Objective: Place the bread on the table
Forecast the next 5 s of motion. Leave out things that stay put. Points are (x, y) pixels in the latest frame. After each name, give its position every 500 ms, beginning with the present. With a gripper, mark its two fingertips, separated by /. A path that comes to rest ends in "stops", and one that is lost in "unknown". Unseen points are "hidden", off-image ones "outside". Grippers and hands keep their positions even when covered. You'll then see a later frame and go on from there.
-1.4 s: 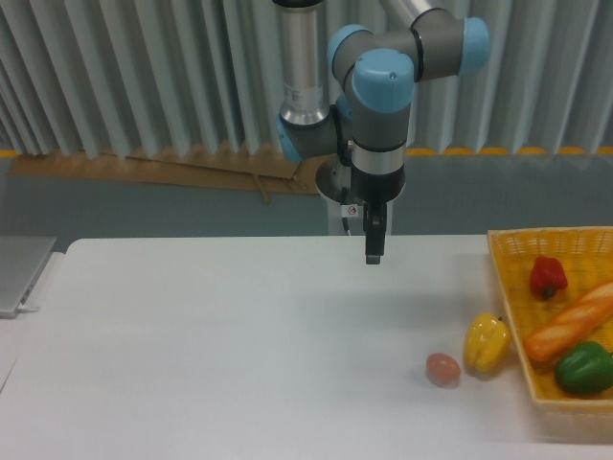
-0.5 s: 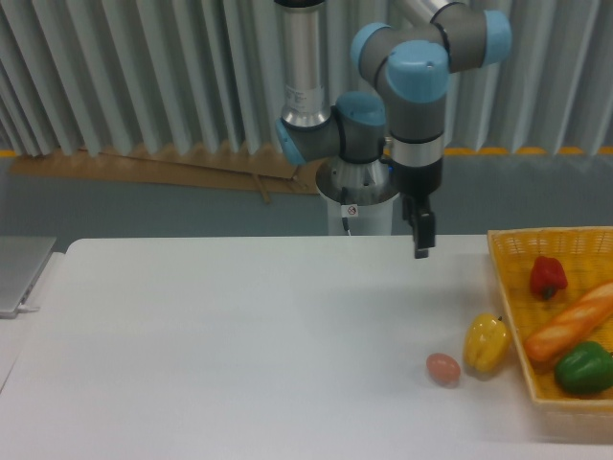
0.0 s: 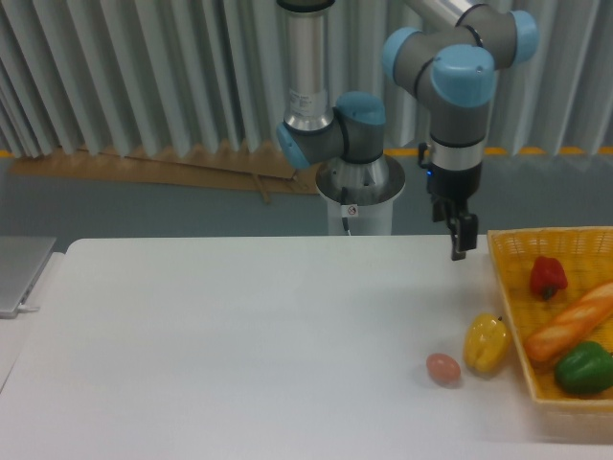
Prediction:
gripper: (457, 257)/(439, 221) (492, 266)/(468, 231) (534, 279)/(502, 243) (562, 293)/(526, 260) (588, 303)/(550, 271) (594, 319)/(559, 285) (598, 327)/(565, 292) (595, 333)/(564, 297) (589, 339)/(559, 302) (582, 332)/(566, 312) (581, 329)/(568, 313)

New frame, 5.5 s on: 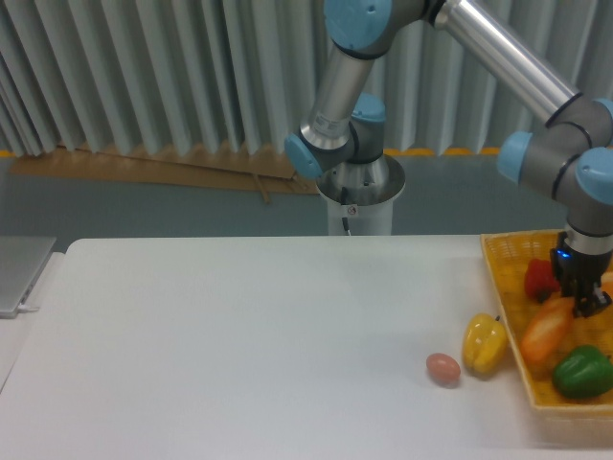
baguette bread: (578, 305) (562, 292) (558, 281) (487, 280) (423, 288) (358, 296) (321, 317) (304, 335) (297, 349) (289, 370) (289, 370)
yellow bell pepper: (485, 344) (472, 343) stops
green bell pepper: (582, 373) (564, 375) stops
gripper: (580, 316)/(568, 300) (561, 302)/(549, 286) (566, 291)/(556, 277) (486, 284)/(477, 270) (427, 295)/(418, 281) (358, 302)/(349, 288) (325, 323)/(316, 310) (309, 342)/(300, 329) (310, 355)/(292, 327) (311, 356)/(290, 323) (303, 342)/(288, 307)

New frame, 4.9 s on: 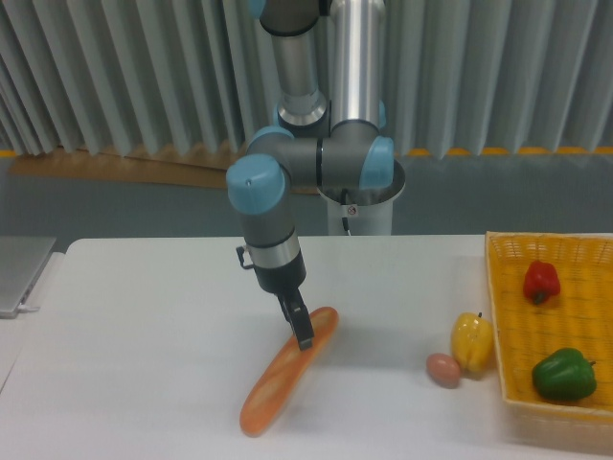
gripper: (308, 347)/(292, 312) (310, 332)/(298, 297) (319, 317)/(315, 282) (312, 288)/(309, 254) (302, 281)/(302, 248) (295, 282)/(295, 248) (294, 263)/(292, 231) (279, 260)/(270, 229) (295, 251)/(285, 221) (304, 249)/(297, 218) (319, 249)/(313, 218)

